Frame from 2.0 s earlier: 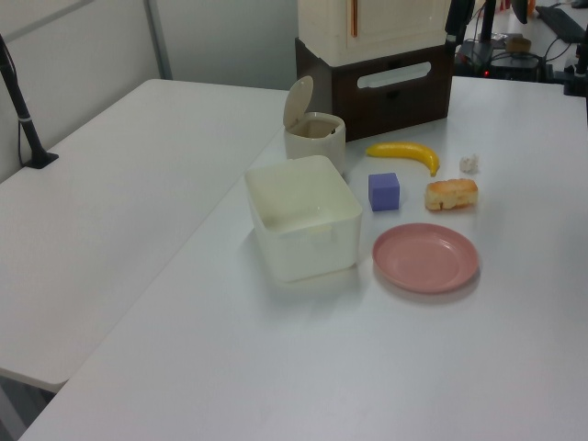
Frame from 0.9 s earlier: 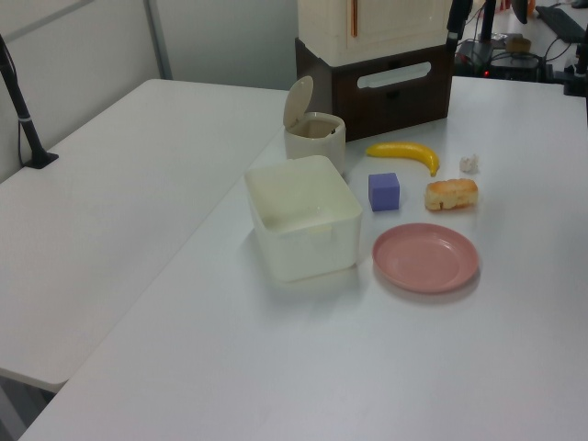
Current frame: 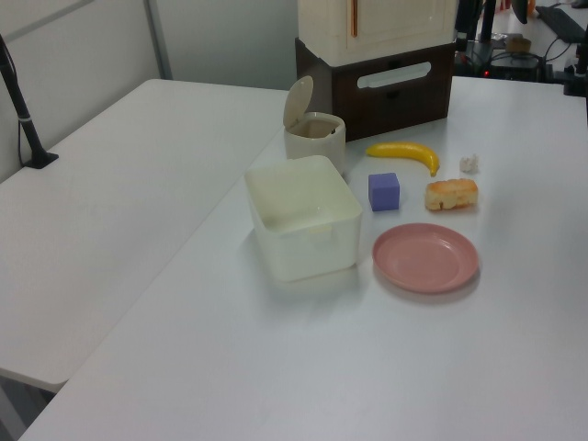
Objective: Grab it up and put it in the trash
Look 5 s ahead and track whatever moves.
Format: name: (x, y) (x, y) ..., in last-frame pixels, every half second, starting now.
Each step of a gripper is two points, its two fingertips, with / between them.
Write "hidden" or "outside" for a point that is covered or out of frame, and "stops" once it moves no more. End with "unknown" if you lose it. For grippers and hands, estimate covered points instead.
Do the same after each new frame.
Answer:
gripper: (468, 40)/(460, 51) (466, 39)/(456, 50) (462, 40)/(458, 51) (462, 42)/(464, 53) (466, 43)/(468, 54) (452, 79)/(449, 94) (458, 104)/(455, 125) (473, 112)/(473, 136) (465, 147)/(464, 171) (463, 157)/(463, 181) (465, 147)/(465, 172)

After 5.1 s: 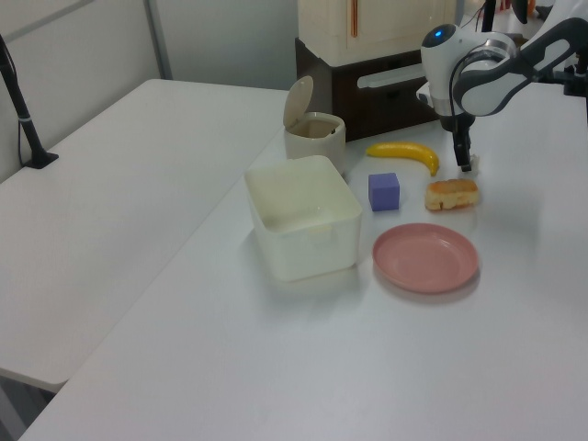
crumpled white paper ball: (470, 164) (471, 160) (464, 153) (412, 119) (371, 109) (332, 108) (324, 116) hidden hidden hidden hidden
gripper: (467, 145)/(467, 170) (471, 156)/(471, 166) (468, 156)/(468, 160) (414, 121)/(412, 123) (363, 103)/(361, 105) (331, 109)/(329, 111) (323, 118)/(321, 120) (329, 108)/(315, 120) (335, 91)/(315, 107) (405, 36)/(384, 52) (437, 41)/(417, 54)

